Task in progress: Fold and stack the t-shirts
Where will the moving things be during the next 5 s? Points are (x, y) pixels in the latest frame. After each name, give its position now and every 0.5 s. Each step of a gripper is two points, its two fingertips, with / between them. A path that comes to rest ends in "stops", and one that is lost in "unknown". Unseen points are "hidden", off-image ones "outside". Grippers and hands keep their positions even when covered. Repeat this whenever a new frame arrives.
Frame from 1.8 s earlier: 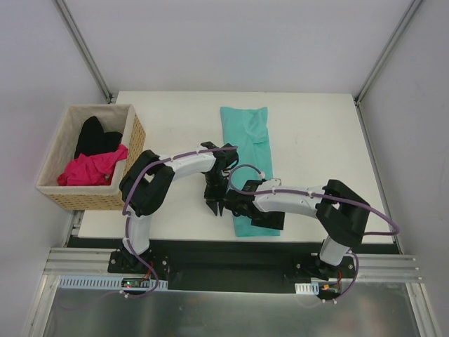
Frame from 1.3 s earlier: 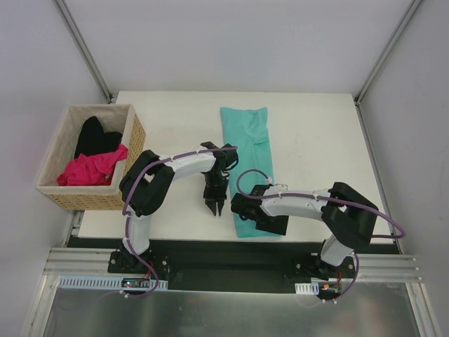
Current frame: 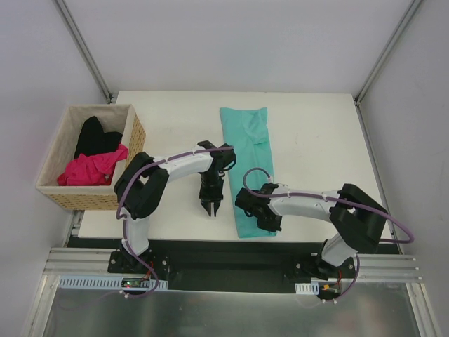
teal t-shirt: (250, 172) (247, 169) (244, 167) (242, 166) stops
robot's left gripper: (211, 215)/(215, 215) (214, 212)/(217, 212) (212, 213)/(215, 213) (213, 218)/(218, 218) (215, 219)/(220, 219) (213, 223)/(219, 223) (215, 224)/(221, 224) (217, 223)/(222, 223) (221, 224)/(226, 224) (223, 226)/(224, 226) (222, 220)/(223, 220)
robot's right gripper: (272, 230)/(272, 230) (268, 228)/(268, 228) (254, 224)/(254, 224) (251, 224)/(251, 224) (251, 224)/(251, 224) (251, 224)/(251, 224) (251, 224)/(251, 224) (252, 225)/(252, 225) (253, 225)/(253, 225) (254, 225)/(254, 225) (254, 217)/(254, 217)

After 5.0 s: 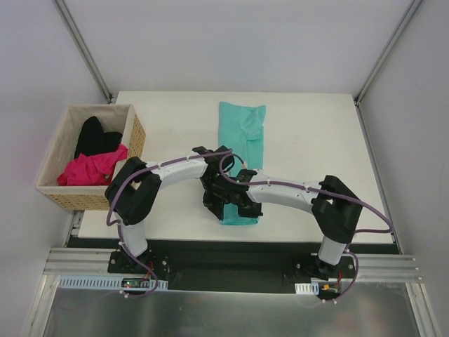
teal t-shirt: (240, 164) (240, 163) (240, 163) (239, 165) (239, 167) (239, 166) (241, 161) (240, 155) (242, 152) (241, 148) (242, 145)
robot's left gripper: (222, 219)/(223, 219) (223, 213)/(223, 213) (222, 211)/(222, 211) (217, 216)/(217, 216) (213, 219)/(214, 219) (217, 213)/(217, 213) (224, 193)/(224, 193) (220, 174)/(221, 174) (222, 165)/(222, 165) (217, 157)/(217, 157) (217, 153)/(219, 153)
robot's right gripper: (255, 216)/(255, 216) (257, 212)/(257, 212) (257, 212)/(257, 212) (255, 215)/(255, 215) (253, 217)/(253, 217) (253, 211)/(253, 211) (259, 203)/(259, 203) (257, 184)/(257, 184) (260, 165)/(260, 165) (255, 158)/(255, 158) (257, 151)/(257, 151)

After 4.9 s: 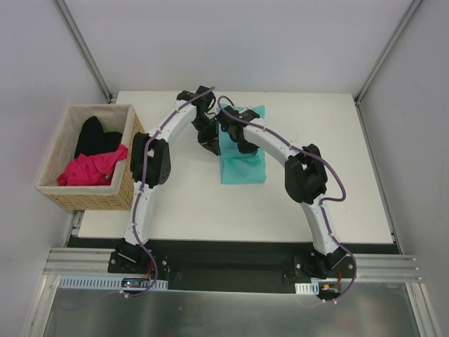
teal t-shirt: (242, 145) (243, 143) (243, 142) (243, 141) (243, 140) (243, 140) (243, 140) (243, 145) (240, 158) (241, 164) (242, 165)
robot's left gripper: (218, 154)/(220, 153) (212, 153)/(214, 152) (210, 161)/(211, 160) (207, 159)/(209, 158) (208, 154)/(210, 154) (209, 148)/(211, 147) (202, 136)/(209, 135) (197, 139)/(203, 138) (194, 138)/(200, 137) (193, 142)/(199, 141) (196, 136)/(201, 135)
robot's right gripper: (256, 151)/(256, 151) (258, 148)/(258, 148) (255, 137)/(263, 134) (271, 133)/(279, 131) (270, 146)/(272, 146) (264, 157)/(264, 157) (261, 162)/(261, 162) (258, 170)/(258, 170) (243, 191)/(243, 191) (249, 196)/(249, 196) (245, 174)/(247, 174)

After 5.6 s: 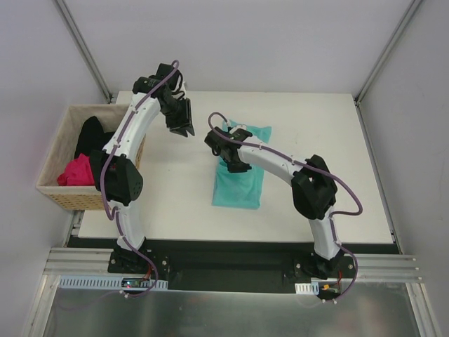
robot's left gripper: (188, 135)/(194, 134) (182, 136)/(187, 135) (181, 140)/(187, 139) (182, 143)/(187, 141) (191, 152)/(197, 150) (208, 178)/(214, 178) (213, 188)/(219, 188) (218, 193)/(223, 193) (218, 196)/(223, 196) (219, 197)/(224, 197) (223, 200)/(225, 200)
robot's right gripper: (244, 170)/(244, 170) (245, 167)/(245, 167) (258, 152)/(258, 152) (262, 148)/(263, 148) (264, 168)/(272, 167) (265, 192)/(274, 192) (263, 197)/(273, 196) stops

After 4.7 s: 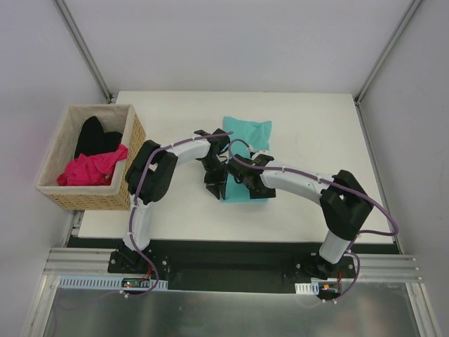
teal t-shirt: (246, 161) (246, 161) (246, 162) (246, 162) (245, 162) (244, 165) (246, 168) (247, 172) (246, 176) (246, 177) (244, 181)
robot's left gripper: (221, 198)/(225, 198) (224, 200)/(224, 200) (223, 201)/(224, 201) (223, 201)/(224, 201) (222, 201)/(223, 201) (217, 199)/(218, 199) (218, 199)/(219, 199) (219, 201)/(220, 201) (219, 204)/(219, 204) (219, 204)/(220, 204) (219, 207)/(220, 207)
robot's right gripper: (262, 196)/(271, 195) (263, 196)/(272, 195) (263, 202)/(272, 202) (262, 200)/(268, 200) (264, 200)/(264, 200) (262, 203)/(262, 203) (263, 207)/(263, 207) (265, 205)/(265, 205) (268, 201)/(268, 201) (269, 198)/(269, 198) (269, 204)/(269, 204)

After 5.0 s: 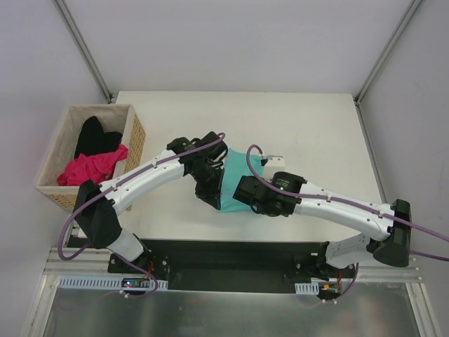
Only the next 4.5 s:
teal t-shirt: (244, 182) (246, 180) (248, 178) (247, 174) (246, 171) (246, 167) (248, 165) (253, 159) (257, 154) (257, 154)
robot's left gripper: (219, 208)/(220, 208) (222, 200)/(223, 200) (228, 186)/(228, 186) (223, 176)/(223, 176) (226, 161)/(227, 161) (224, 152)/(224, 152) (228, 147)/(228, 147) (231, 147)/(233, 146) (227, 151)/(229, 151) (226, 153)/(228, 152)
robot's right gripper: (269, 204)/(269, 204) (271, 198)/(271, 198) (274, 184)/(274, 184) (273, 173)/(273, 173) (271, 166)/(271, 166) (268, 157)/(269, 157) (271, 148)/(271, 148) (271, 143)/(271, 143) (269, 133)/(278, 132) (278, 127)/(278, 127)

